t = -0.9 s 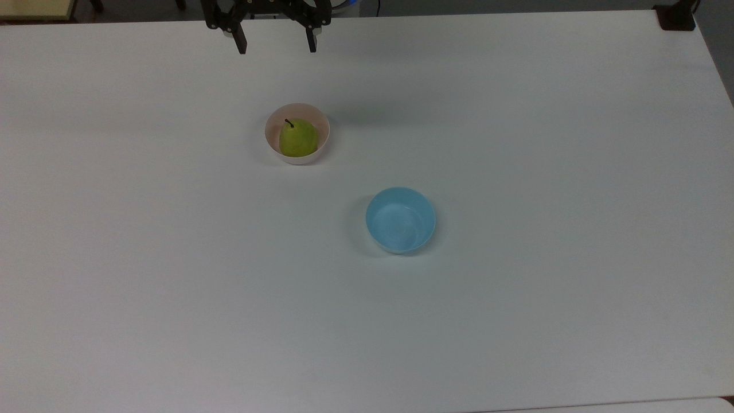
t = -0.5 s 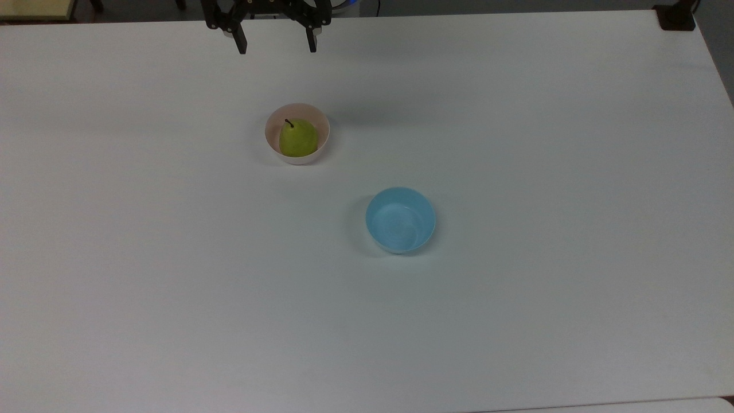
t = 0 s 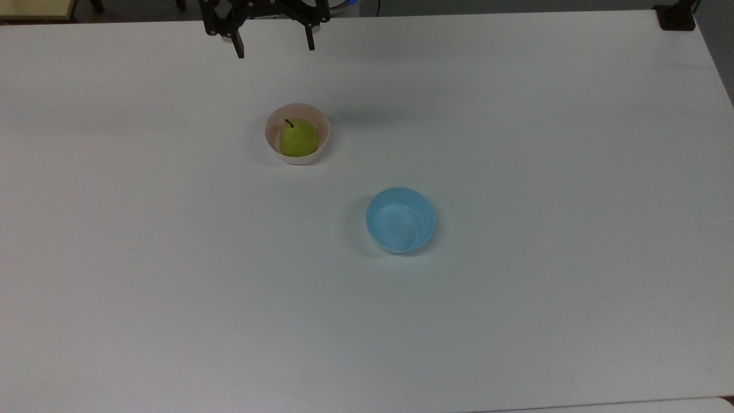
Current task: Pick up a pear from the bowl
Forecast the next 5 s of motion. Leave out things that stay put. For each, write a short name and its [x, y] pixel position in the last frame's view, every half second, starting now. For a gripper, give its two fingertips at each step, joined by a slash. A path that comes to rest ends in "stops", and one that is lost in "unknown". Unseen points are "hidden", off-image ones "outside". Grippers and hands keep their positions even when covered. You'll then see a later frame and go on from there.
green pear: [298, 138] [298, 138] [298, 138] [298, 138] [298, 139] [294, 128] [277, 106] [189, 97] [160, 133] [158, 163] [159, 172]
gripper: [243, 57]/[307, 49] [251, 104]/[307, 95] [271, 133]/[321, 123] [281, 143]/[322, 133] [290, 148]/[315, 141] [287, 138]/[313, 132] [263, 102]/[291, 97] [165, 88]/[197, 83] [138, 134]/[166, 130] [138, 166]/[165, 162] [141, 169]/[168, 166]

